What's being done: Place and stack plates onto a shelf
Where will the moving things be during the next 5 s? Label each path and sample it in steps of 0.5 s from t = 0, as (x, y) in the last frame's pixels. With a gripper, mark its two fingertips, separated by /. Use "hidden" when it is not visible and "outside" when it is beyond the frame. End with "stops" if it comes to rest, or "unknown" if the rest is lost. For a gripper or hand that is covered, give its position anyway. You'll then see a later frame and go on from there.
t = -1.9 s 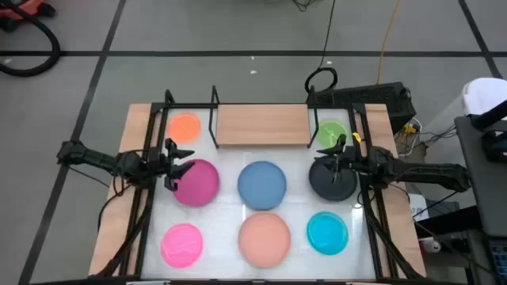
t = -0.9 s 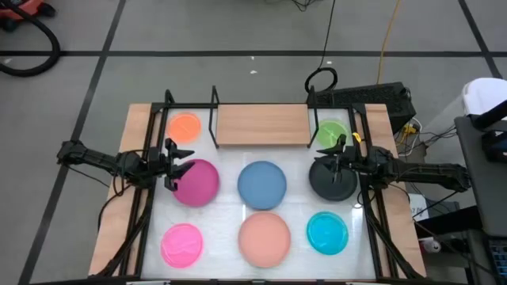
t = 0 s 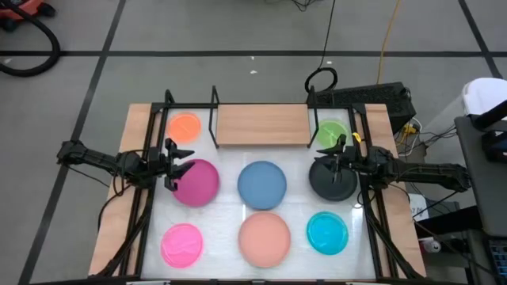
robot's right gripper: (314, 159)/(314, 153) (314, 159)/(314, 153) (314, 159)/(314, 154) (314, 159)/(314, 153) (314, 159)/(314, 154) (314, 159)/(314, 154) (314, 159)/(314, 153) (314, 159)/(315, 153) (314, 158)/(315, 152) (317, 150)/(319, 145) (312, 144)/(315, 138)

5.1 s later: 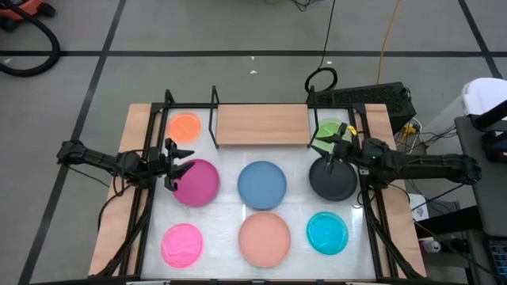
robot's right gripper: (310, 144)/(312, 138) (312, 142)/(314, 136) (323, 142)/(326, 136) (327, 141)/(331, 136) (325, 143)/(328, 138) (317, 141)/(320, 136) (327, 132)/(332, 128) (329, 122)/(334, 120) (335, 111)/(338, 107) (331, 119)/(334, 116) (331, 121)/(335, 118)

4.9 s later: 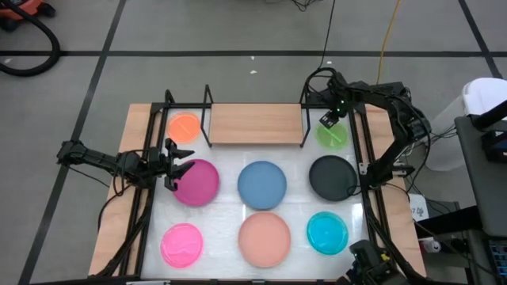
robot's right gripper: (330, 121)/(334, 117) (331, 120)/(334, 117) (332, 123)/(334, 121) (331, 118)/(334, 116) (325, 112)/(332, 108) (321, 120)/(325, 114) (321, 120)/(326, 114) (317, 115)/(325, 111) (318, 121)/(321, 113) (328, 118)/(332, 113) (332, 119)/(338, 114)

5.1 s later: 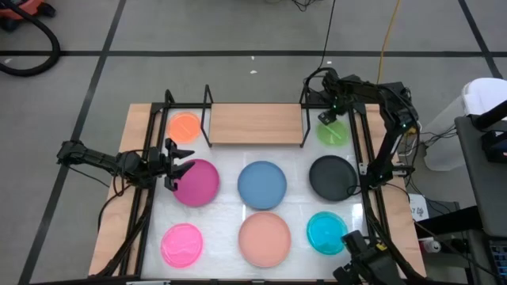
translucent green plate: (332, 131) (332, 129) (332, 128) (327, 133) (328, 131) (328, 131) (328, 131) (327, 131) (321, 126) (320, 119) (324, 105)
robot's right gripper: (333, 122)/(339, 117) (332, 119)/(339, 115) (330, 117)/(338, 113) (324, 124)/(330, 119) (327, 122)/(334, 117) (329, 114)/(336, 110) (330, 121)/(337, 118) (331, 121)/(335, 119) (333, 119)/(333, 119) (332, 109)/(332, 109) (336, 100)/(336, 100)

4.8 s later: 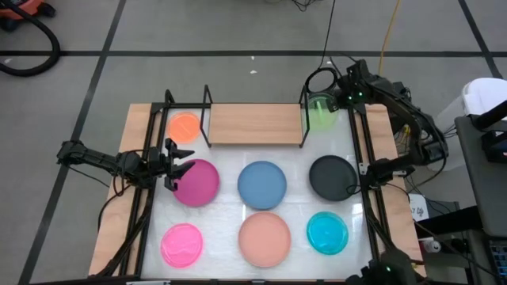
translucent green plate: (320, 112) (329, 95) (312, 99) (294, 103) (277, 107) (276, 117) (277, 121) stops
robot's right gripper: (335, 103)/(335, 103) (348, 88)/(348, 88) (346, 72)/(346, 72) (318, 80)/(318, 80) (289, 91)/(289, 91) (281, 101)/(281, 101) stops

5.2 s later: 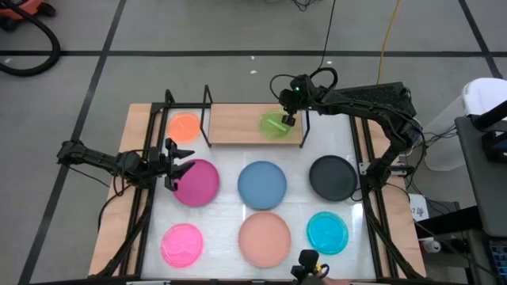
robot's left gripper: (195, 152)/(196, 162) (195, 152)/(196, 162) (195, 152)/(196, 162) (195, 152)/(196, 162) (191, 148)/(191, 158) (186, 138)/(188, 147) (188, 126)/(195, 135) (183, 138)/(190, 146) (177, 139)/(186, 144) (172, 137)/(181, 141) (177, 140)/(185, 145)
robot's right gripper: (280, 104)/(281, 102) (290, 118)/(291, 115) (301, 152)/(301, 150) (303, 162)/(303, 160) (304, 153)/(305, 151) (310, 143)/(311, 140) stops

